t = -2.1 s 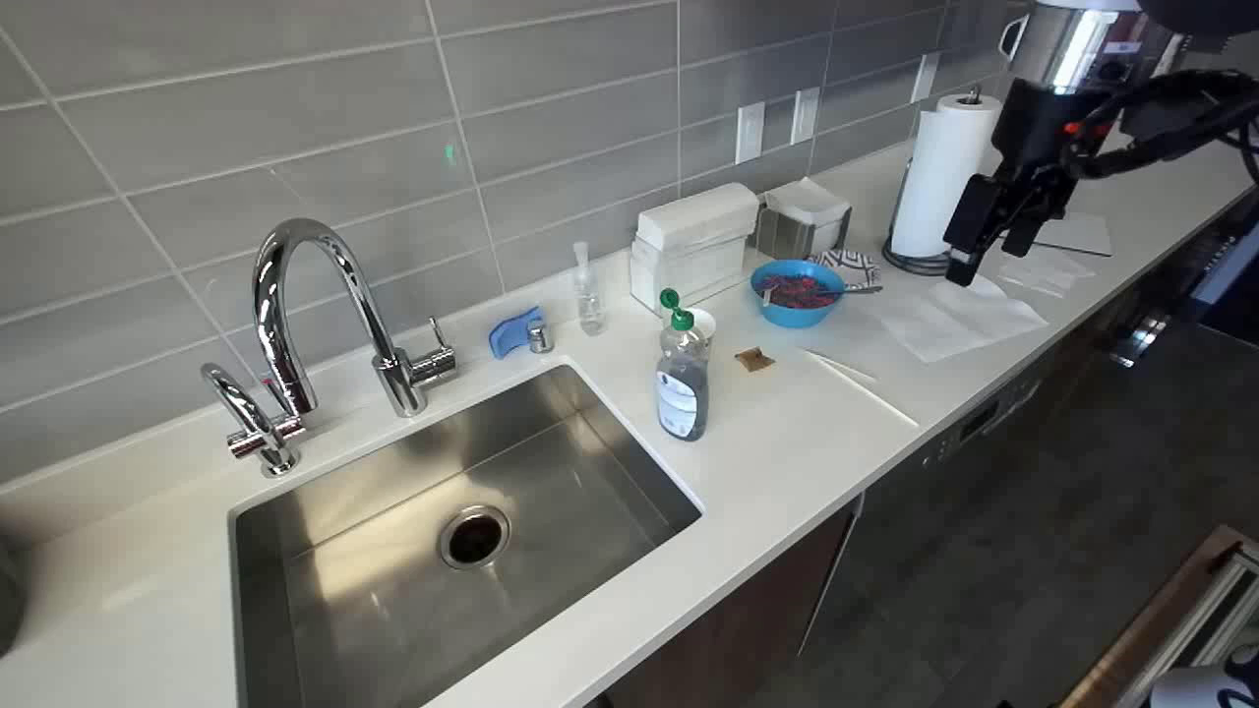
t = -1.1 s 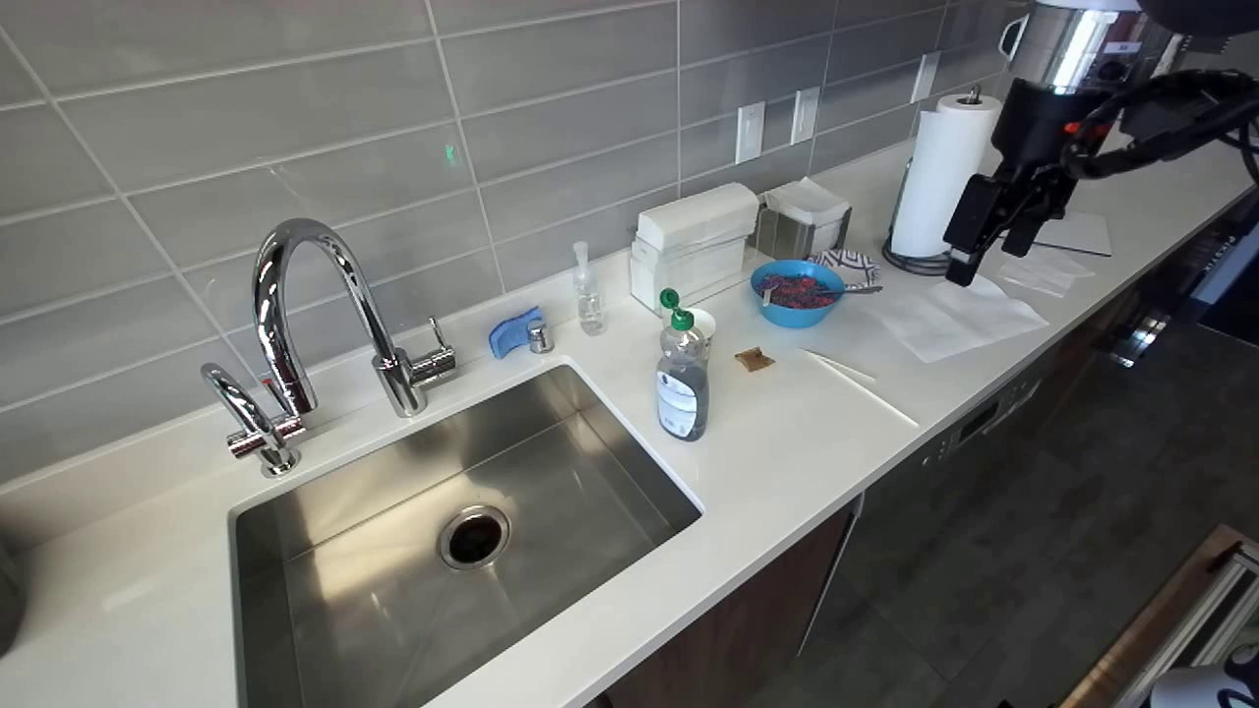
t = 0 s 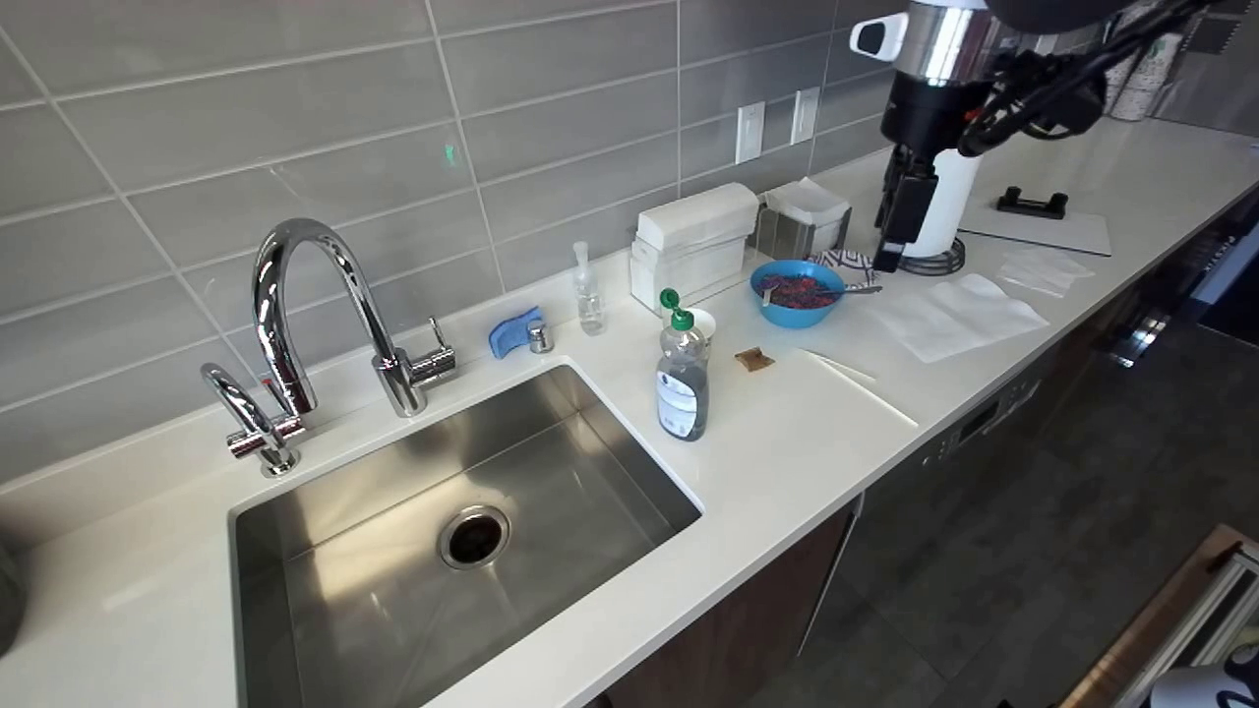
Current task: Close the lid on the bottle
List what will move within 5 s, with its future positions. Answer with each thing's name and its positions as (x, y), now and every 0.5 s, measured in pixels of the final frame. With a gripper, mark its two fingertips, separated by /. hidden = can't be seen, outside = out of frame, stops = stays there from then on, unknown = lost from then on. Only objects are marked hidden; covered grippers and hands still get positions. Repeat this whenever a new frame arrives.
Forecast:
gripper: (885, 228)/(885, 267) (799, 233)/(824, 270) (745, 251)/(780, 284) (740, 244)/(776, 278) (692, 245)/(734, 276) (651, 262)/(695, 289) (652, 282)/(697, 301) (653, 284)/(696, 303) (658, 284)/(698, 305) (656, 286)/(696, 308) (658, 296)/(699, 317)

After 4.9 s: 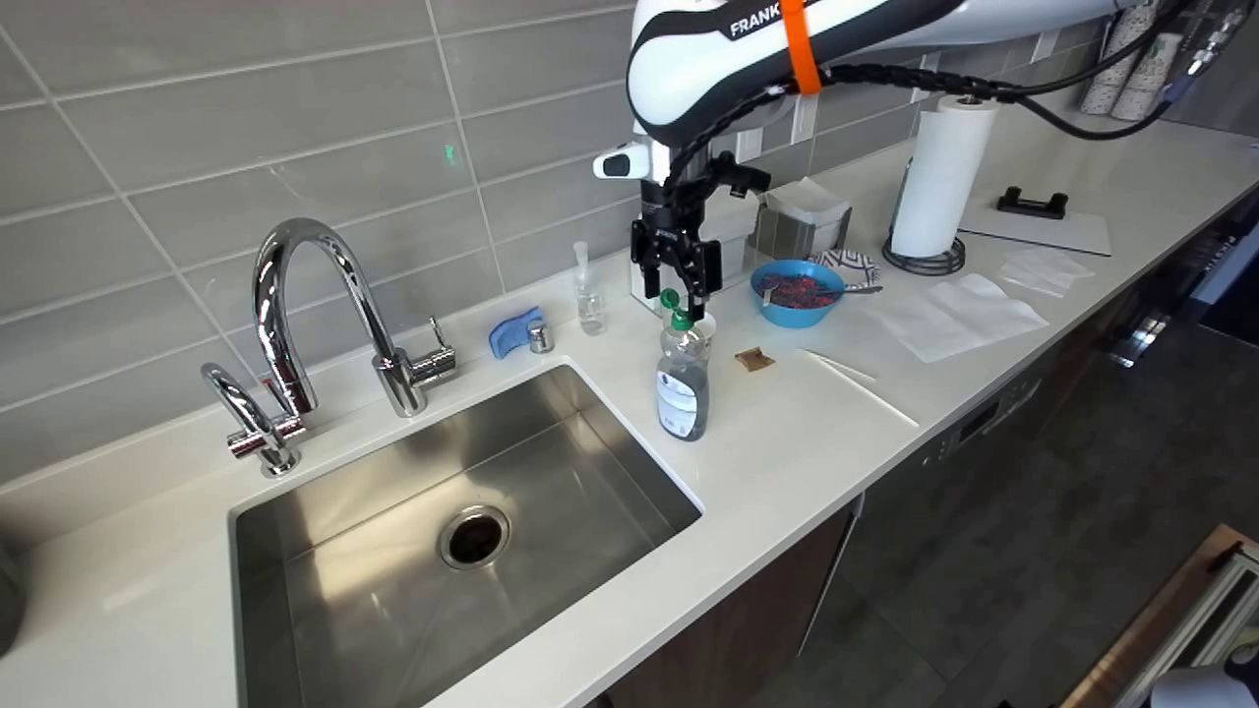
gripper: (656, 297)/(697, 318) (659, 294)/(697, 316) (657, 295)/(692, 317) (666, 298)/(692, 315) (666, 302)/(691, 320) (667, 292)/(693, 316) (665, 294)/(695, 322) (669, 297)/(701, 324) (674, 302)/(690, 316) (667, 294)/(694, 316) (650, 262)/(690, 301)

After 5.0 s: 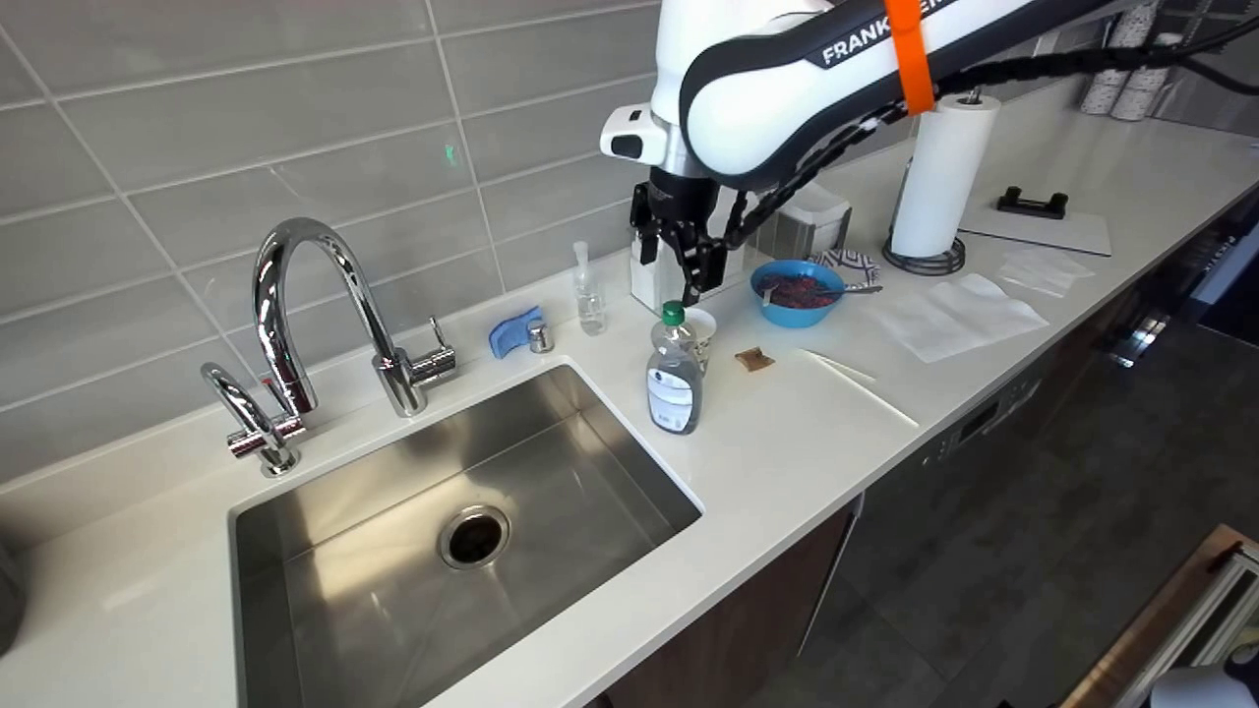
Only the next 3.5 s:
gripper: (650, 262)/(690, 301) (674, 271)/(690, 289) (679, 289)/(679, 290) (674, 291)/(675, 292) (679, 302)/(679, 303) (674, 303)/(674, 304) (675, 286)/(680, 291) (684, 238)/(689, 268)

